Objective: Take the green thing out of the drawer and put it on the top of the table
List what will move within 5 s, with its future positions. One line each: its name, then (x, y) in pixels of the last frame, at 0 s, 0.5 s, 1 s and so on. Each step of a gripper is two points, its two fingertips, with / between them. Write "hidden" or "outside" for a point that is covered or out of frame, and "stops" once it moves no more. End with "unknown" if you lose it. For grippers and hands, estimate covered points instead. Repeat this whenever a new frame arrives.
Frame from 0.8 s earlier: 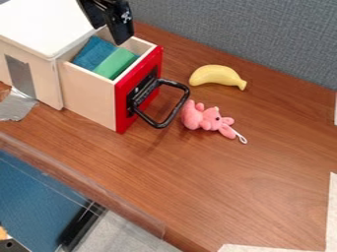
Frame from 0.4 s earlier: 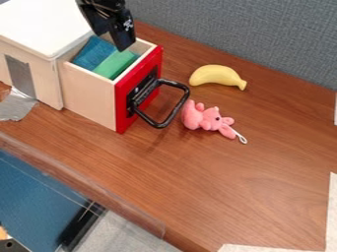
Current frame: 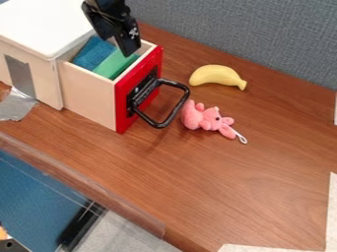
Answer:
green block: (116, 66) (116, 66) (116, 66) (116, 66) (116, 66) (115, 66) (113, 66) (117, 57) (120, 43) (146, 51) (188, 88)
black robot gripper: (131, 54)/(107, 38) (132, 57)/(110, 41) (131, 63)/(108, 45) (127, 67)/(105, 48) (124, 70)/(103, 52) (124, 73)/(105, 56) (125, 74)/(108, 59) (129, 61)/(111, 47) (134, 44)/(114, 31) (161, 52)/(141, 38) (205, 93)/(185, 76)

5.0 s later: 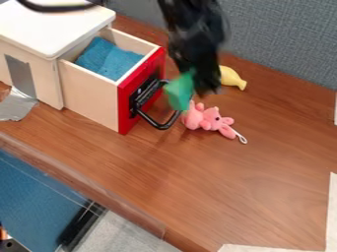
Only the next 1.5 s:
green block: (188, 88) (205, 137) (201, 154) (201, 154)
black robot gripper: (205, 93)/(185, 76) (224, 149)/(203, 130) (219, 169)/(199, 147) (218, 171)/(196, 144)

